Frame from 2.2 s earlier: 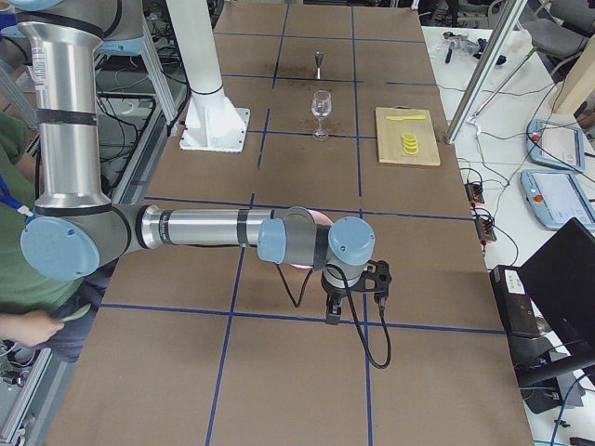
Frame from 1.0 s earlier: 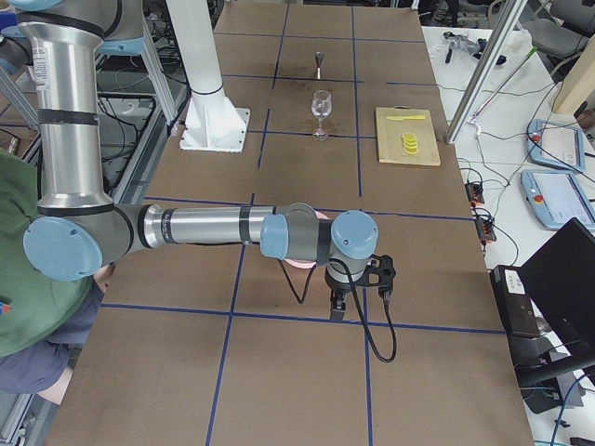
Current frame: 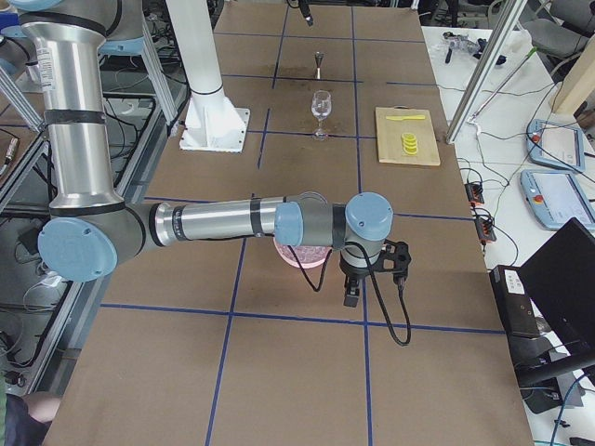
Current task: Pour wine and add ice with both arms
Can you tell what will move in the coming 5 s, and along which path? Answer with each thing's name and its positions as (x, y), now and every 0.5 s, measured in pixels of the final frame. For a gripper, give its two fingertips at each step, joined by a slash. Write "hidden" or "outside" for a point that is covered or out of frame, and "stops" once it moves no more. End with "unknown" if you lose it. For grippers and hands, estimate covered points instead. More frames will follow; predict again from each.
robot's left gripper: (310, 23)/(310, 27) (301, 38)/(303, 44) (305, 46)/(306, 54) (309, 56)/(310, 65) (311, 59)/(312, 68) (313, 62)/(313, 72) (316, 60)/(317, 69) (318, 60)/(319, 69) (320, 62)/(321, 68) stops
robot's right gripper: (352, 266)/(349, 299) (357, 255)/(354, 287) (362, 245)/(360, 277) (363, 241)/(361, 273) (364, 236)/(362, 268) stops

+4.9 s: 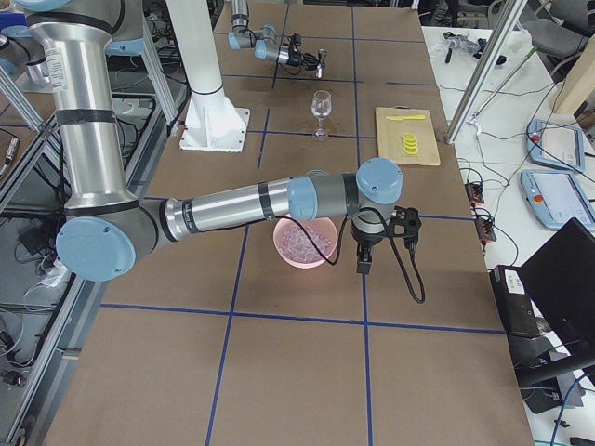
steel jigger: (321, 63) (327, 52) (332, 44) (337, 41) (340, 39) (338, 42) (337, 45) (334, 50) (331, 57) (327, 65) (324, 66)
robot's left gripper: (323, 64)/(324, 66) (329, 54)/(329, 56) (336, 42)/(337, 44) (343, 37)/(343, 40) (345, 38)/(345, 41) (343, 41)/(343, 44) (342, 45)/(341, 48) (339, 52)/(338, 55) (332, 66)/(331, 70) (333, 67)/(331, 71) (329, 68)/(328, 73)
robot's right gripper: (363, 236)/(361, 267) (363, 236)/(361, 267) (363, 231)/(361, 263) (362, 225)/(360, 256) (356, 198)/(353, 226) (342, 181)/(338, 207) (328, 190)/(323, 215) (317, 201)/(311, 226) stops

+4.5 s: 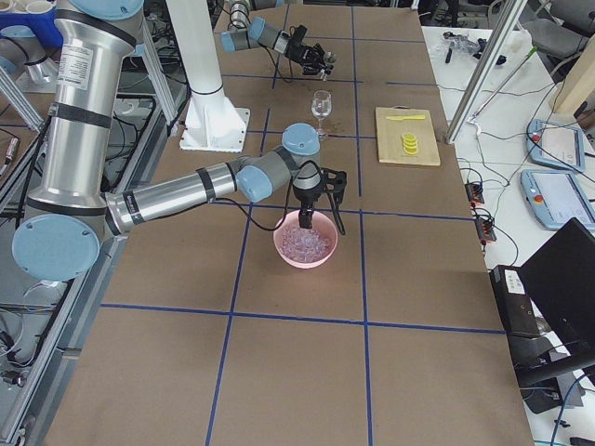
steel jigger: (327, 65) (324, 66) (322, 68) (322, 69) (323, 69) (324, 68) (324, 67) (324, 67) (322, 63) (321, 52) (320, 40)
robot's left gripper: (333, 67)/(331, 71) (329, 68)/(328, 73) (329, 68)/(327, 73) (329, 69)/(327, 74) (330, 68)/(328, 73) (331, 65)/(329, 70) (331, 64)/(329, 69) (331, 63)/(329, 68) (331, 64)/(329, 69) (330, 60)/(328, 65) (327, 42)/(326, 46)

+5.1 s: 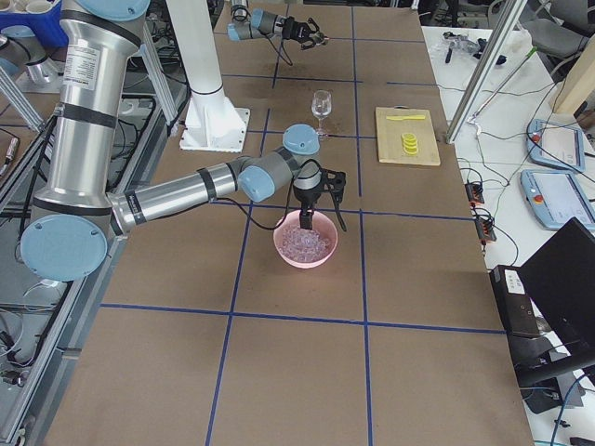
steel jigger: (320, 38) (320, 35) (320, 31) (320, 30) (320, 30) (320, 31) (320, 33) (319, 38) (319, 45) (318, 52) (317, 58)
clear ice cube: (303, 246) (303, 246) (303, 246) (303, 245) (302, 242) (304, 232) (306, 222) (307, 210) (308, 196) (310, 180) (312, 168)
robot's left gripper: (327, 38)/(325, 43) (326, 32)/(325, 36) (326, 30)/(324, 34) (326, 29)/(324, 34) (326, 29)/(324, 34) (326, 29)/(324, 34) (325, 33)/(324, 36) (324, 39)/(323, 42) (323, 43)/(322, 46) (321, 51)/(321, 53) (321, 59)/(320, 61)
robot's right gripper: (313, 203)/(308, 227) (311, 218)/(309, 242) (307, 225)/(305, 248) (305, 231)/(303, 248) (305, 236)/(304, 244) (305, 226)/(304, 234) (311, 212)/(310, 220) (314, 202)/(313, 210) (313, 191)/(312, 200) (313, 173)/(312, 182) (321, 151)/(321, 160)

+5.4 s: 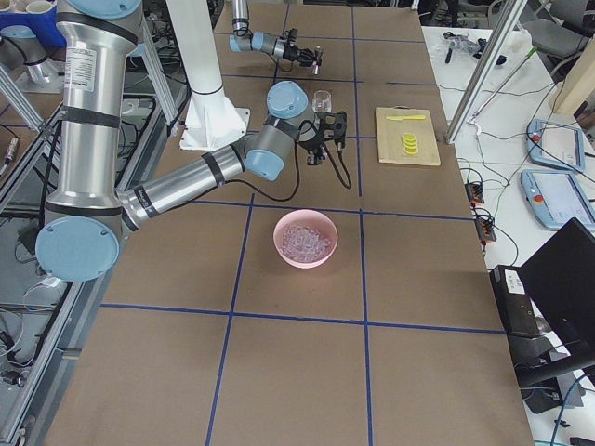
clear ice cube: (314, 164) (315, 160) (315, 160) (315, 160) (315, 160) (315, 160) (315, 160) (317, 151) (319, 138) (320, 120) (319, 104)
robot's left gripper: (321, 62)/(320, 64) (321, 62)/(320, 65) (320, 63)/(320, 66) (320, 64)/(320, 66) (321, 63)/(320, 66) (321, 62)/(320, 66) (320, 60)/(319, 68) (319, 54)/(316, 64) (315, 52)/(311, 61) (307, 51)/(301, 59) (292, 47)/(287, 54)
robot's right gripper: (324, 145)/(323, 154) (324, 144)/(323, 153) (324, 144)/(323, 153) (324, 144)/(323, 153) (324, 144)/(323, 153) (324, 144)/(324, 154) (324, 144)/(324, 154) (324, 141)/(324, 151) (328, 126)/(327, 135) (327, 108)/(327, 117) (323, 89)/(323, 98)

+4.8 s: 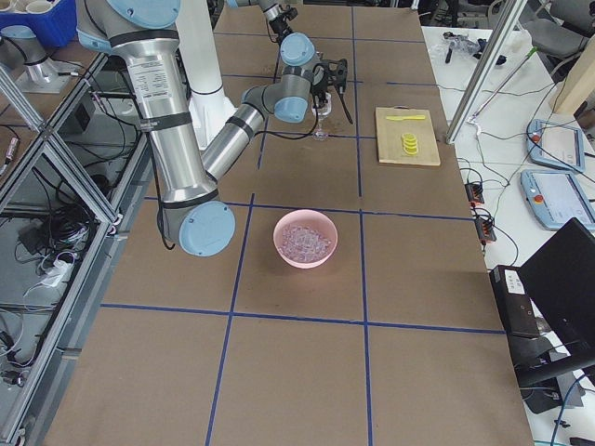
robot's left gripper: (298, 49)/(292, 56) (288, 43)/(283, 50) (295, 38)/(291, 46) (304, 28)/(300, 36) (314, 17)/(310, 27) (318, 13)/(314, 23) outside/(333, 9) outside outside outside outside
robot's right gripper: (326, 95)/(325, 104) (321, 85)/(321, 93) (321, 86)/(321, 93) (320, 86)/(320, 94) (320, 82)/(319, 92) (322, 73)/(320, 95) (328, 80)/(327, 102) (342, 116)/(345, 136) (358, 174)/(367, 195) (365, 235)/(377, 260) (356, 267)/(366, 298)

